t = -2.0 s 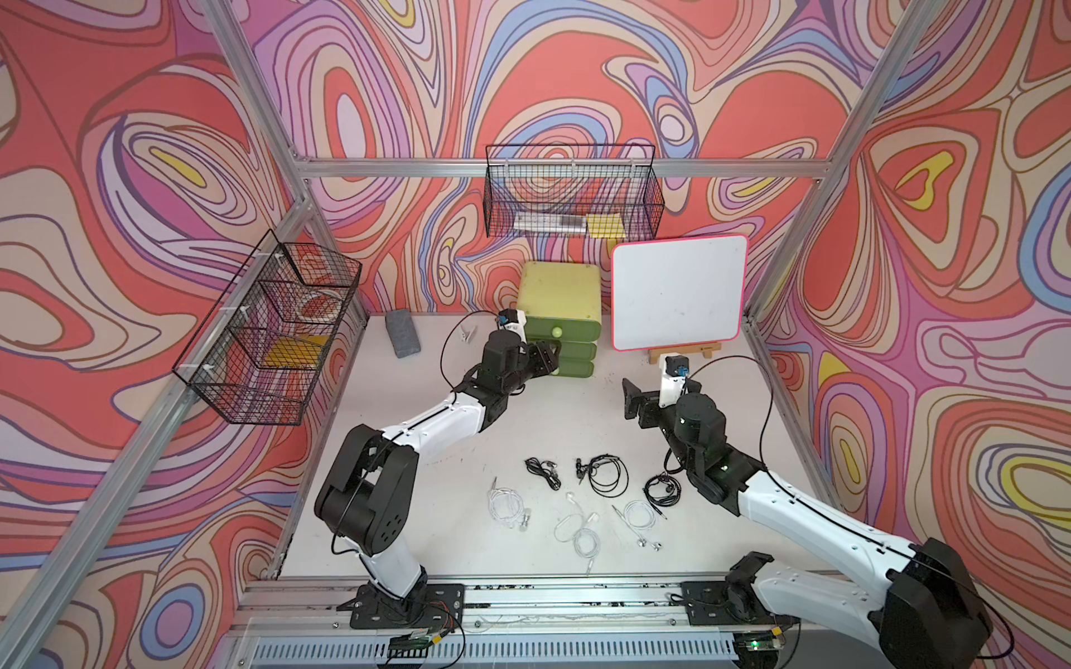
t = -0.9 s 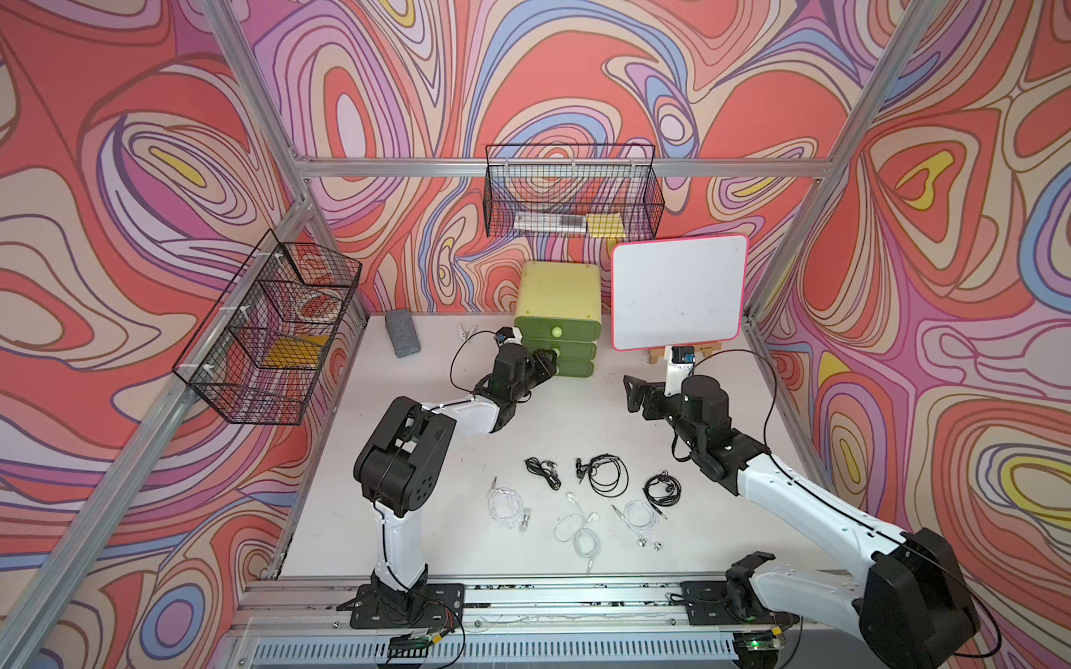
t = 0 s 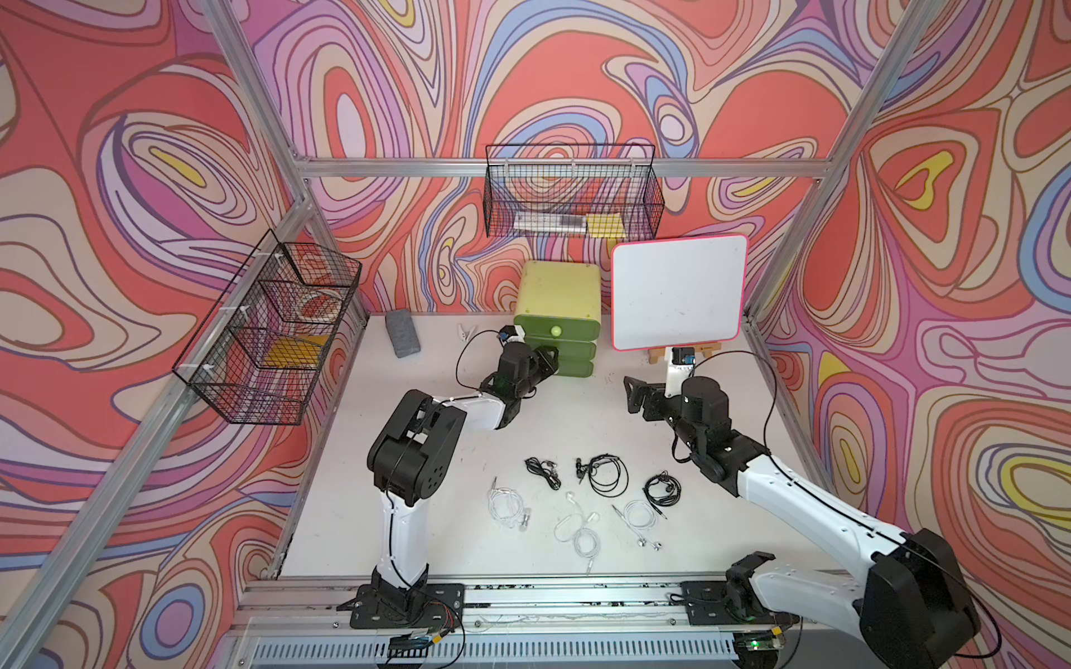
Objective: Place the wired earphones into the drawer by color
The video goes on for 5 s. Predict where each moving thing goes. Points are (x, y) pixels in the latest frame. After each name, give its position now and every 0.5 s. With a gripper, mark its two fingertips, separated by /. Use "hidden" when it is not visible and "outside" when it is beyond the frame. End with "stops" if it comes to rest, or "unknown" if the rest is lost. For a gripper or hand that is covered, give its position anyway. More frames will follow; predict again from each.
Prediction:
green drawer: (557, 333) (557, 333) (557, 333) (557, 333) (557, 333) (556, 334) (556, 340) (556, 348) (554, 357) stops
robot's left gripper: (550, 355)/(558, 350) (552, 352)/(559, 347) (553, 351)/(558, 346) (553, 352)/(560, 347) (555, 352)/(559, 348) (555, 354)/(559, 351) (555, 362)/(559, 359) (554, 372)/(559, 369) (553, 382)/(557, 379) (552, 389)/(556, 386) (547, 394)/(558, 386)

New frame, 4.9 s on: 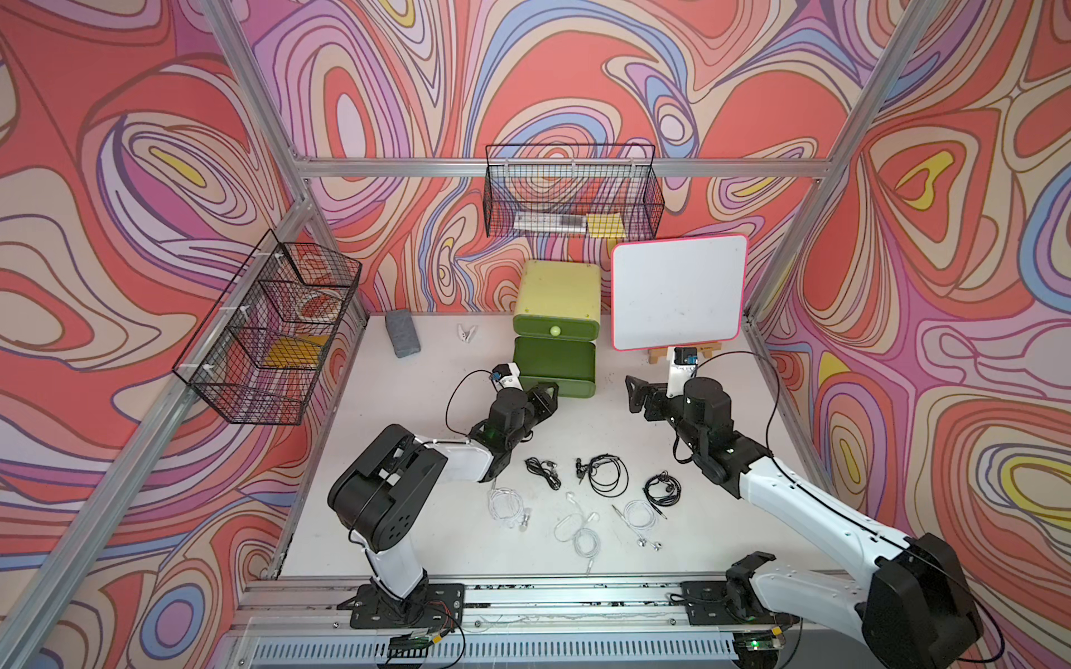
bundled black earphones: (542, 472) (542, 472) (542, 472) (542, 472) (542, 472) (542, 472) (542, 472) (543, 471) (544, 469) (544, 454) (540, 413)
robot's left gripper: (548, 393)/(558, 386) (528, 394)/(549, 383) (483, 412)/(523, 405) (454, 446)/(496, 446) (450, 452)/(493, 454) stops
robot's right gripper: (629, 378)/(669, 377) (629, 379)/(668, 377) (616, 397)/(649, 395) (568, 450)/(595, 440) (546, 481)/(568, 470) (548, 484)/(565, 476) (550, 485)/(563, 479) (551, 484)/(558, 481) (553, 482)/(556, 481) (555, 471)/(557, 470) (552, 425)/(554, 424)

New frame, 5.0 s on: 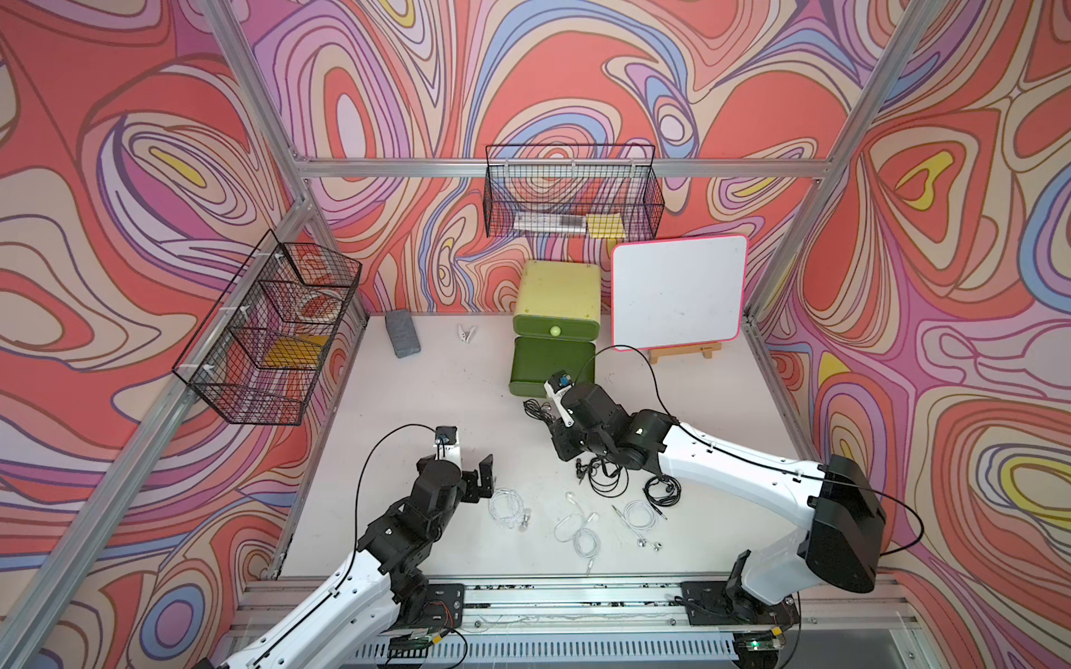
bundled black earphones: (541, 415) (527, 381) (524, 369) stops
robot's right gripper: (553, 429)/(555, 428) (536, 387)/(539, 385) (534, 372)/(536, 371) (537, 370)/(539, 369) (538, 375)/(551, 370) (571, 387)/(590, 380) (603, 437)/(623, 431) (596, 466)/(616, 463) (586, 474)/(604, 472) (584, 480)/(600, 477) (586, 483)/(600, 479)

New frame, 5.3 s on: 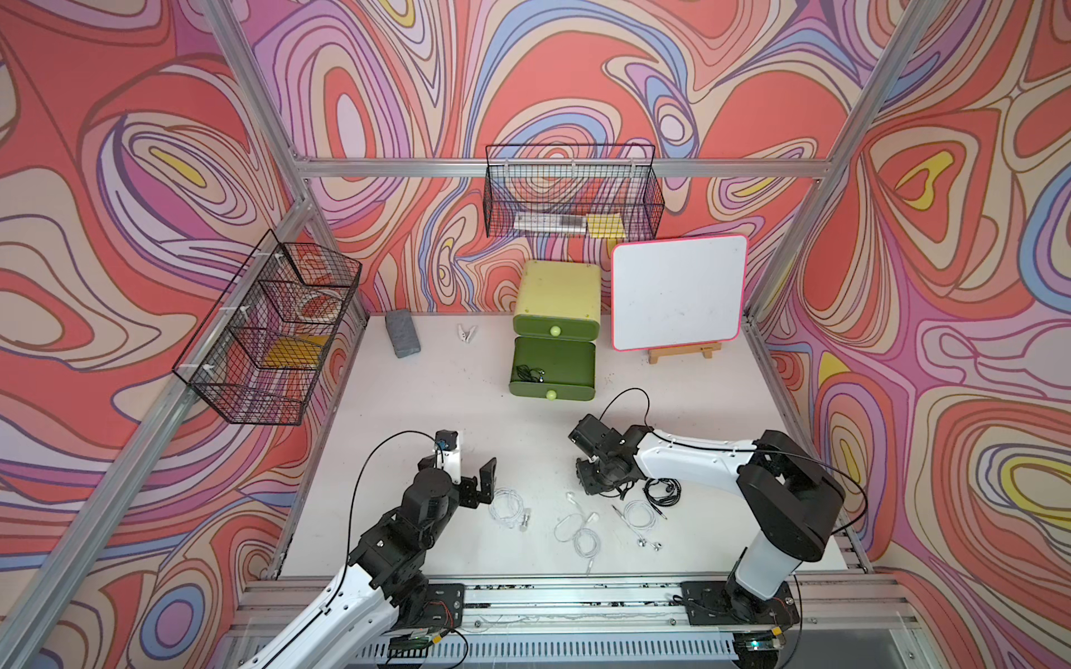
loosely looped black earphones: (604, 475) (604, 475) (604, 473) (602, 459) (596, 432) (580, 397) (560, 371) stops
robot's right gripper: (590, 482)/(597, 479) (592, 481)/(593, 481) (591, 476)/(592, 476) (595, 461)/(596, 461) (589, 429)/(590, 428) (572, 389)/(573, 389) (556, 362)/(557, 362) (541, 361)/(542, 361) (541, 363)/(542, 363) (542, 368)/(554, 364) (580, 385)/(597, 380)

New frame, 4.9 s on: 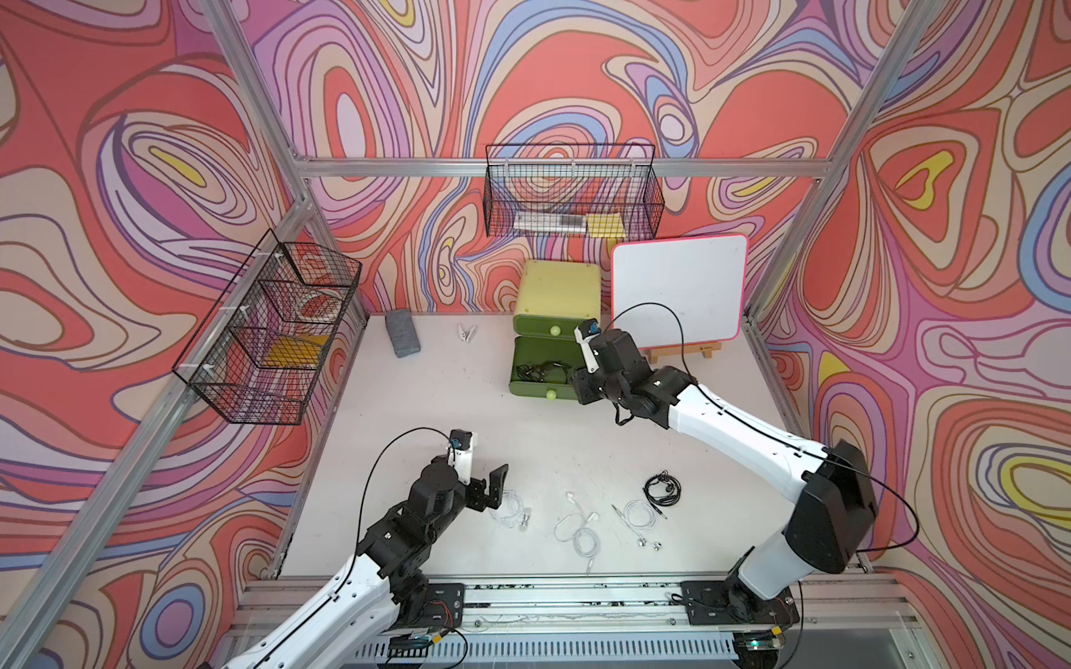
tightly coiled black earphones: (663, 490) (663, 490) (663, 490) (663, 490) (663, 490) (663, 490) (662, 490) (661, 488) (659, 486) (659, 481) (656, 459)
robot's right gripper: (570, 377)/(586, 372) (612, 433)/(631, 429) (622, 464)/(645, 464) (629, 478)/(650, 481) (635, 484)/(652, 486) (637, 484)/(654, 487) (639, 483)/(653, 486) (639, 484)/(649, 486) (640, 484)/(644, 484) (645, 480)/(647, 480) (646, 454)/(648, 454)

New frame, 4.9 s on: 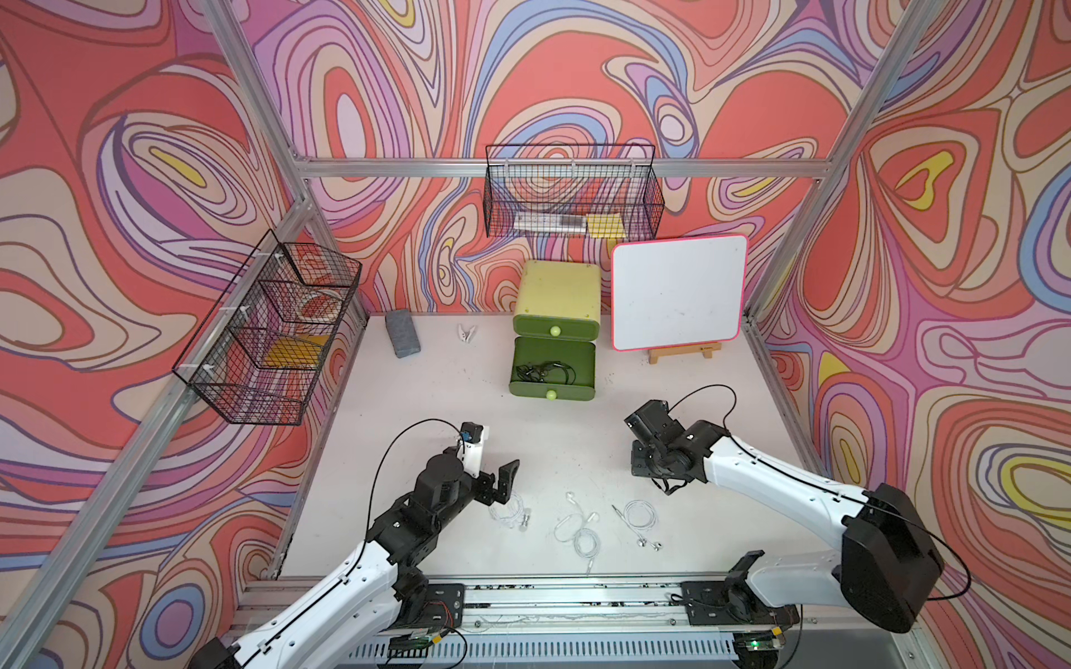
tightly coiled black earphones: (658, 468) (653, 435) (623, 406) (593, 377) (576, 370) (570, 371) (566, 371) stops
robot's left gripper: (480, 448)/(518, 462) (479, 448)/(518, 462) (479, 447)/(517, 462) (478, 449)/(517, 463) (479, 450)/(517, 464) (479, 451)/(517, 465) (479, 451)/(517, 465) (479, 450)/(517, 462) (492, 435)/(530, 436) (515, 422)/(544, 416) (531, 411)/(554, 404)
robot's right gripper: (646, 462)/(648, 462) (634, 421)/(635, 421) (599, 383)/(600, 383) (572, 364)/(573, 364) (559, 361)/(560, 360) (560, 364)/(561, 364) (556, 364)/(572, 362) (581, 370)/(620, 365) (608, 391)/(649, 386) (616, 389)/(657, 385) (620, 387)/(661, 384)

